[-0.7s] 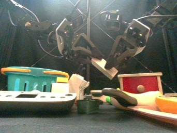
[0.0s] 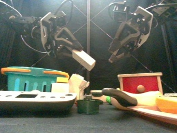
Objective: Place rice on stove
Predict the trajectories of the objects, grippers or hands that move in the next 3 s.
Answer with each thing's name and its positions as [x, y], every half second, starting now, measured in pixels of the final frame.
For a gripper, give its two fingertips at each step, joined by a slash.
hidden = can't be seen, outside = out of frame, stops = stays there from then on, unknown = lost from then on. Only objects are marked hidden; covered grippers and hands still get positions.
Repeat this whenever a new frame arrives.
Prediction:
pale wooden rice box: [84, 59] [80, 47] [69, 51] [58, 55] [40, 64] [33, 71] [32, 77]
left gripper: [81, 50]/[74, 56] [77, 38]/[70, 44] [68, 43]/[60, 48] [60, 48]/[49, 51] [44, 56]/[30, 58] [38, 64]/[22, 64] [36, 69]/[20, 69]
right gripper: [110, 52]/[110, 61] [112, 49]/[113, 61] [112, 51]/[114, 62] [112, 52]/[115, 64] [112, 57]/[116, 68] [110, 64]/[115, 74] [109, 66]/[115, 76]

